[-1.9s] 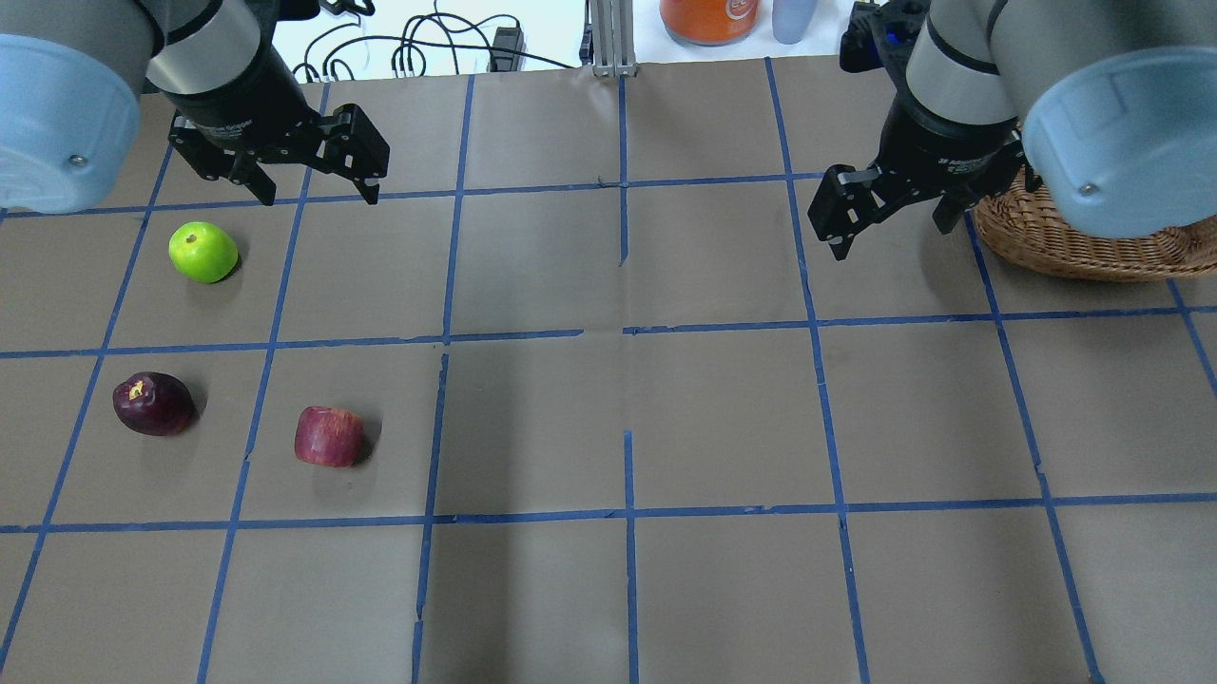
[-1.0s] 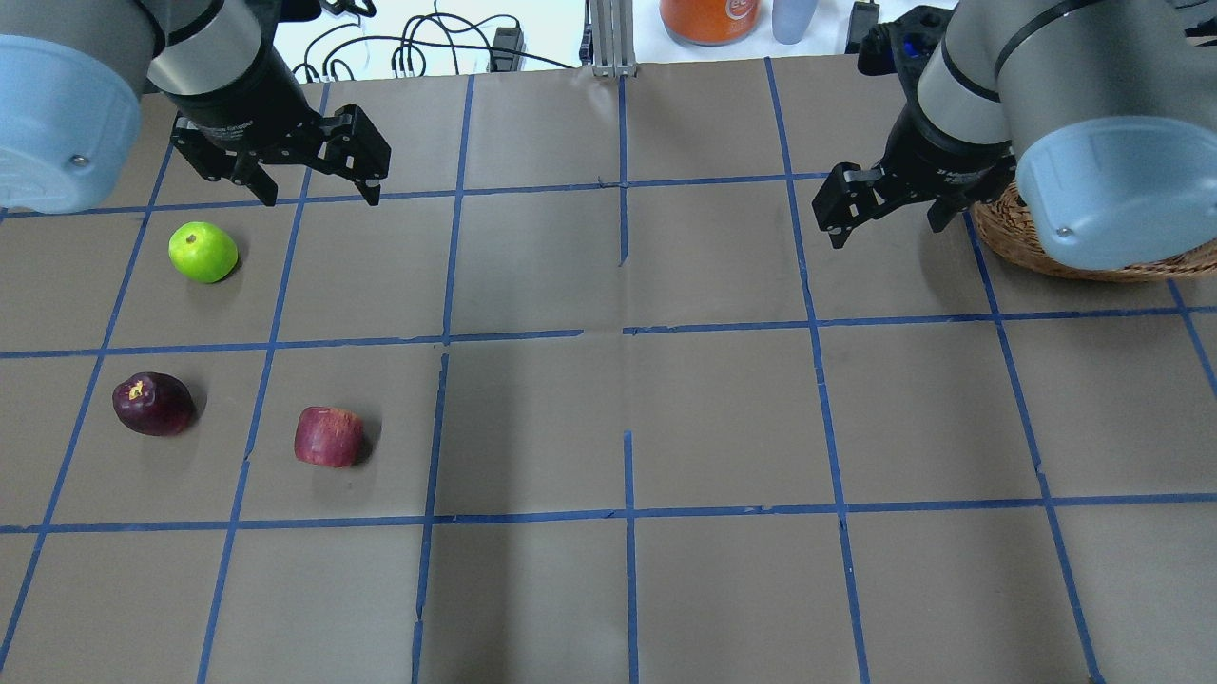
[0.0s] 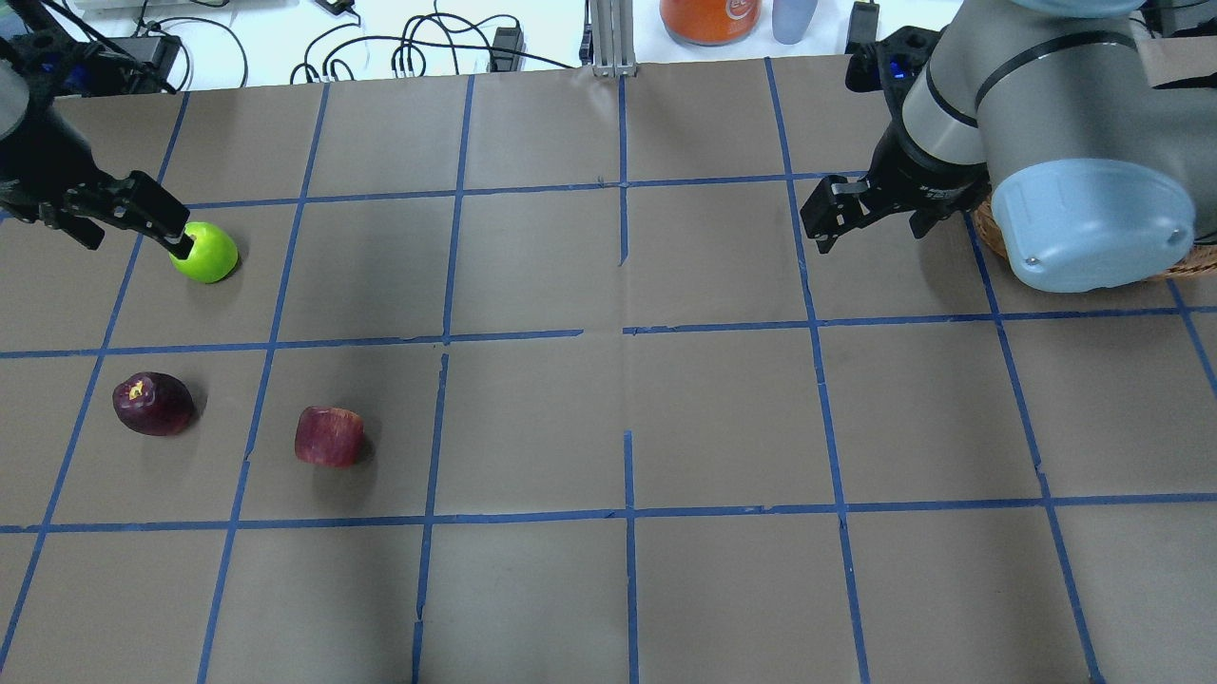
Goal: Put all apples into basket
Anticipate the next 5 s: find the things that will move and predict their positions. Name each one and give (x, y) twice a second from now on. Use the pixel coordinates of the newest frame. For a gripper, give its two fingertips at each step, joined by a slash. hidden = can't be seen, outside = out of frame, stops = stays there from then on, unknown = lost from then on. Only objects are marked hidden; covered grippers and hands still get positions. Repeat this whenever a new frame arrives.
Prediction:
red apple: (329, 435) (329, 435) (329, 435) (329, 436) (327, 439) (323, 432) (351, 387) (439, 327) (532, 320) (622, 313) (626, 312)
robot's left gripper: (99, 246)/(181, 256) (154, 330)/(227, 338) (247, 415)/(314, 425) (275, 423)/(342, 430) (290, 437)/(355, 444) (301, 437)/(353, 443) (319, 394)/(372, 392) (429, 325)/(484, 316) (563, 311)/(617, 298) (592, 322)/(651, 309) (579, 292)/(646, 275)
robot's right gripper: (823, 243)/(909, 230) (819, 241)/(903, 227) (817, 242)/(902, 229) (817, 253)/(900, 240) (817, 252)/(900, 238) (816, 252)/(900, 238) (816, 255)/(899, 242) (815, 250)/(898, 237) (823, 263)/(909, 250) (832, 273)/(923, 260) (833, 276)/(923, 262)

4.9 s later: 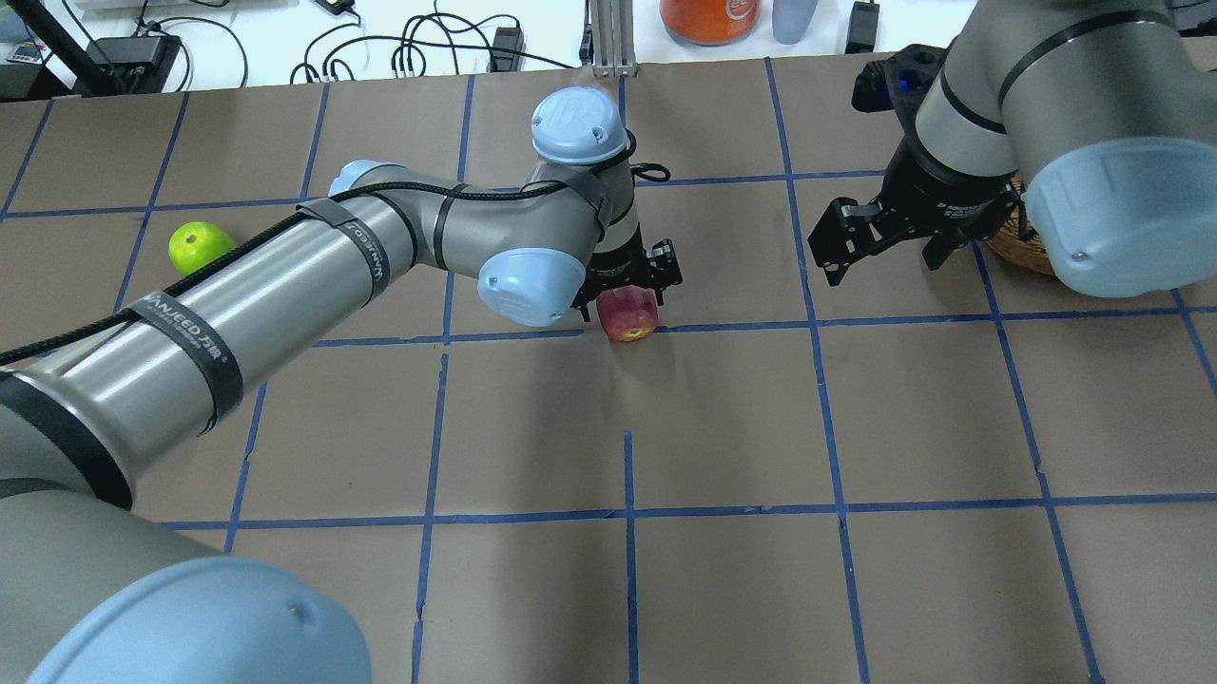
red apple: (627, 312) (622, 313) (622, 313) (622, 313) (622, 313) (624, 311) (681, 275) (823, 227) (1015, 193) (1108, 181) (1124, 185)
dark purple apple: hidden (154, 403) (154, 403) (154, 403) (154, 403) (154, 403) (154, 403) (153, 401) (150, 398) (195, 358) (299, 298)
robot's left gripper: (585, 305)/(652, 289) (494, 247)/(565, 226) (326, 255)/(403, 249) (178, 286)/(255, 296) (85, 341)/(152, 355) (93, 395)/(153, 404) (119, 392)/(177, 399) (127, 397)/(185, 404) (134, 397)/(180, 403) (154, 357)/(202, 363) (268, 292)/(322, 286)
robot's right gripper: (833, 277)/(924, 263) (818, 282)/(904, 271) (703, 260)/(780, 251) (609, 294)/(679, 278) (592, 319)/(657, 303) (596, 326)/(656, 310) (623, 290)/(676, 279) (805, 221)/(862, 210) (1016, 198)/(1073, 180) (1071, 181)/(1123, 161) (1089, 197)/(1139, 176)

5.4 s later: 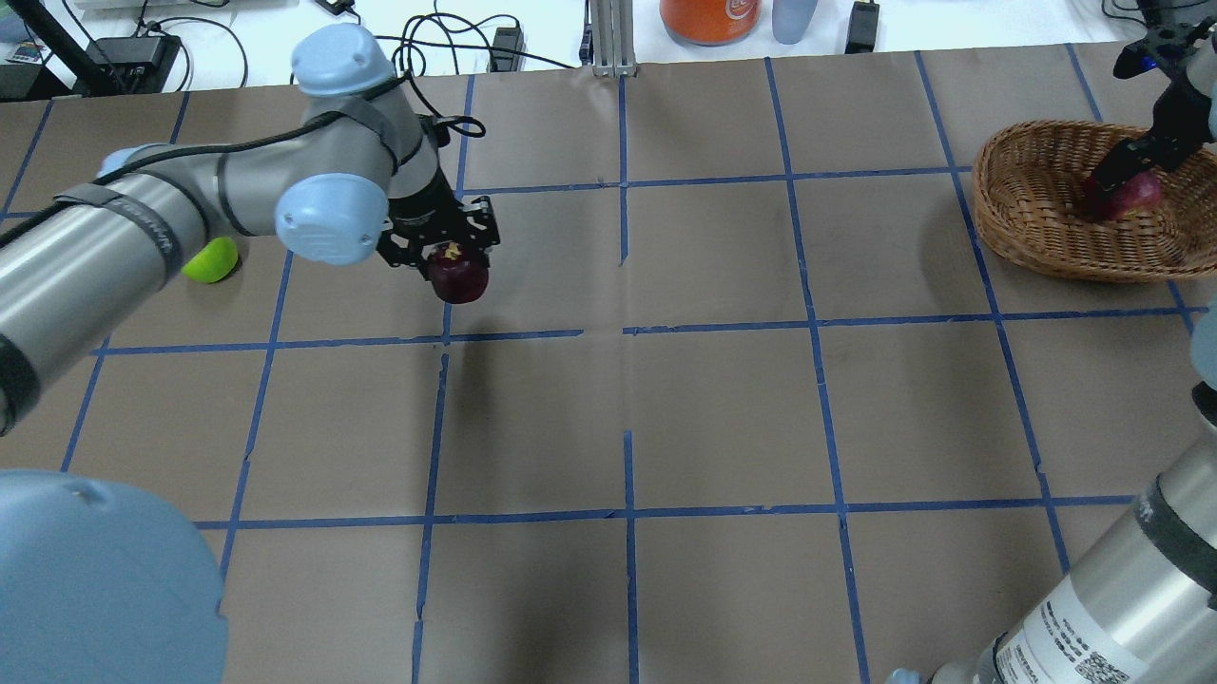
red apple: (1133, 188) (1142, 177) stops
dark purple apple: (458, 272) (576, 289) (611, 303) (620, 312) (620, 310) (620, 310) (620, 310) (620, 310) (635, 297) (657, 279) (699, 257)
robot's left gripper: (423, 274)/(476, 263) (553, 289)/(603, 277) (584, 305)/(636, 293) (587, 314)/(651, 295) (559, 281)/(625, 255) (417, 255)/(491, 237) (257, 234)/(331, 225) (187, 214)/(254, 215) (146, 223)/(210, 231) (162, 235)/(220, 240) (185, 245)/(240, 247)
robot's right gripper: (1102, 193)/(1163, 167) (1087, 176)/(1148, 151) (1042, 167)/(1109, 145) (975, 160)/(1045, 140) (923, 164)/(992, 147) (798, 189)/(872, 175) (653, 232)/(729, 223) (591, 278)/(660, 273) (588, 308)/(654, 305) (598, 297)/(650, 296) (684, 247)/(740, 246)

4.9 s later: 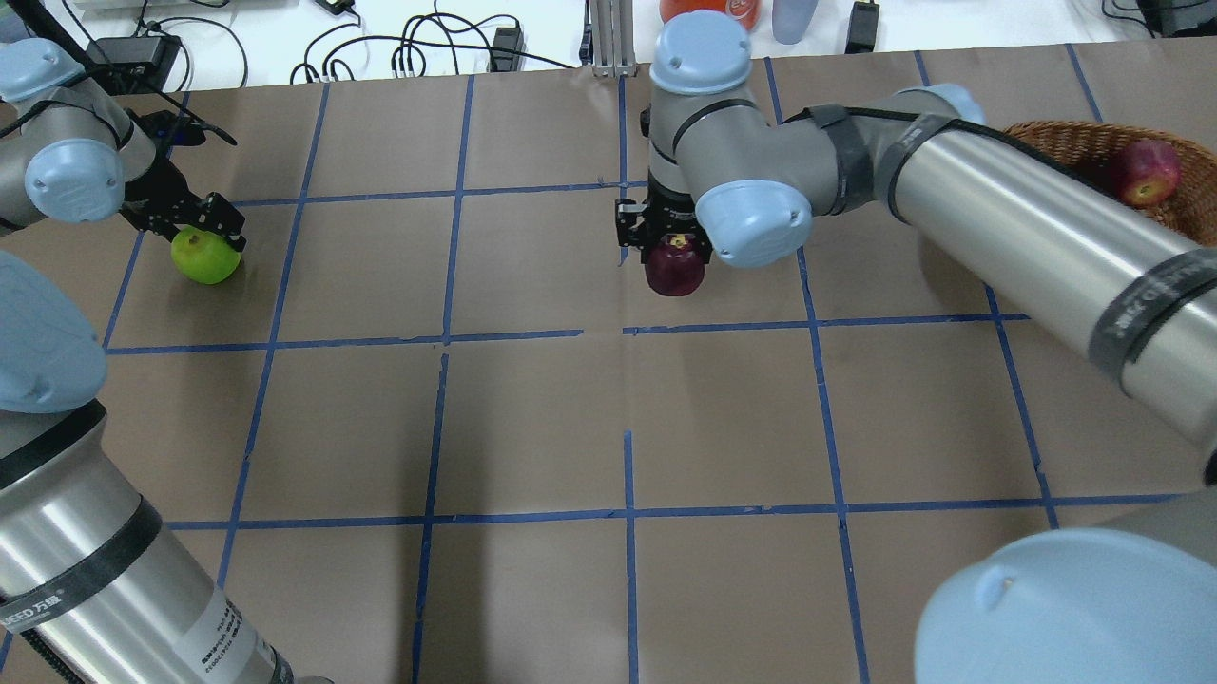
dark purple apple: (675, 264) (822, 230) (1088, 201) (1105, 194) (1115, 199) (1112, 207) stops
green apple: (205, 251) (210, 251) (227, 245) (373, 246) (532, 276) (605, 314) (614, 324) stops
robot's left gripper: (184, 244)/(239, 246) (186, 252)/(236, 255) (201, 240)/(253, 240) (353, 230)/(411, 226) (532, 279)/(591, 269) (578, 322)/(635, 311) (581, 315)/(641, 300) (553, 283)/(623, 263) (436, 297)/(522, 278) (326, 292)/(422, 282) (301, 240)/(396, 237)
robot's right gripper: (650, 257)/(705, 258) (876, 199)/(936, 190) (1061, 201)/(1116, 182) (1084, 191)/(1134, 169) (1095, 204)/(1142, 182) (1101, 199)/(1161, 171) (1090, 185)/(1154, 162) (998, 182)/(1065, 165) (840, 219)/(910, 210) (668, 256)/(741, 256) (587, 284)/(655, 291)

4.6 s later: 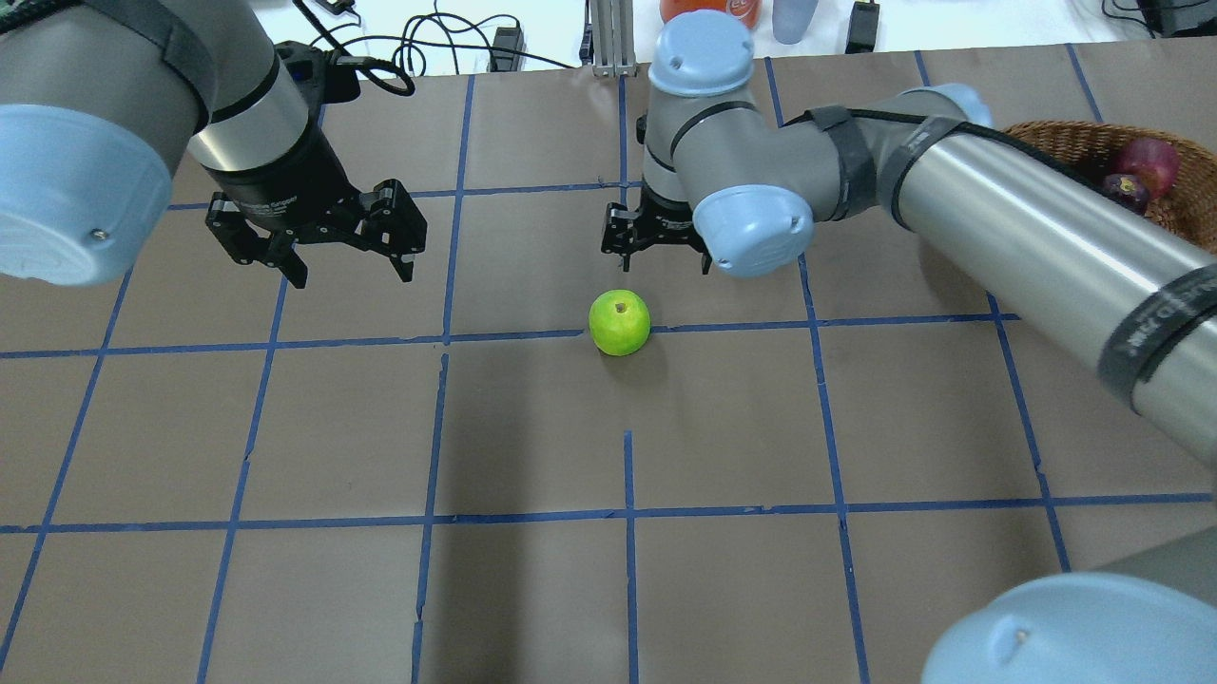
green apple: (618, 321) (618, 321) (619, 323) (623, 321) (695, 281) (862, 219) (1005, 189) (1062, 184) (1068, 195) (1048, 206) (1036, 209)
robot's left gripper: (311, 282)/(408, 274) (300, 235)/(395, 232) (296, 243)/(391, 239) (282, 235)/(378, 229) stops
robot's right gripper: (635, 264)/(707, 267) (584, 290)/(652, 297) (580, 319)/(646, 324) (596, 321)/(657, 324) (640, 283)/(698, 287) (827, 213)/(889, 209) (989, 192)/(1047, 176) (1034, 188)/(1087, 169) (1045, 193)/(1098, 172) (1038, 165)/(1102, 144) (863, 150)/(940, 133)

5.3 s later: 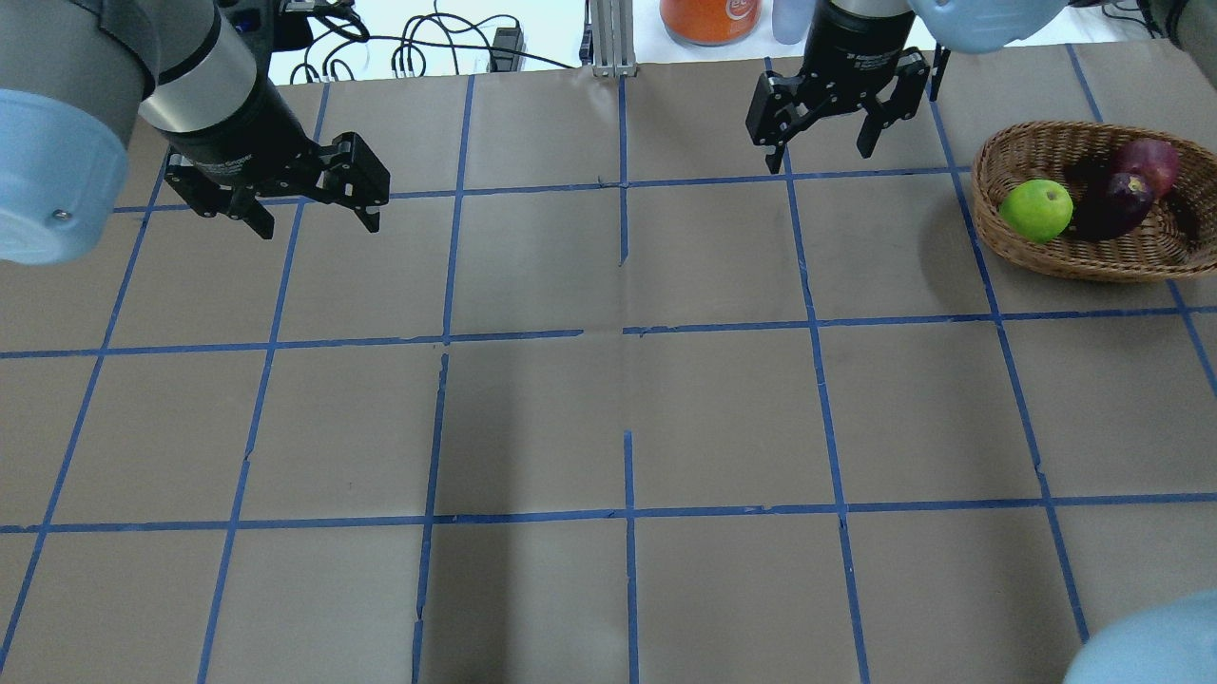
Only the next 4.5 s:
robot's right gripper: (769, 172)/(854, 159) (795, 191)/(882, 179) (817, 206)/(909, 202) (831, 208)/(926, 201) stops

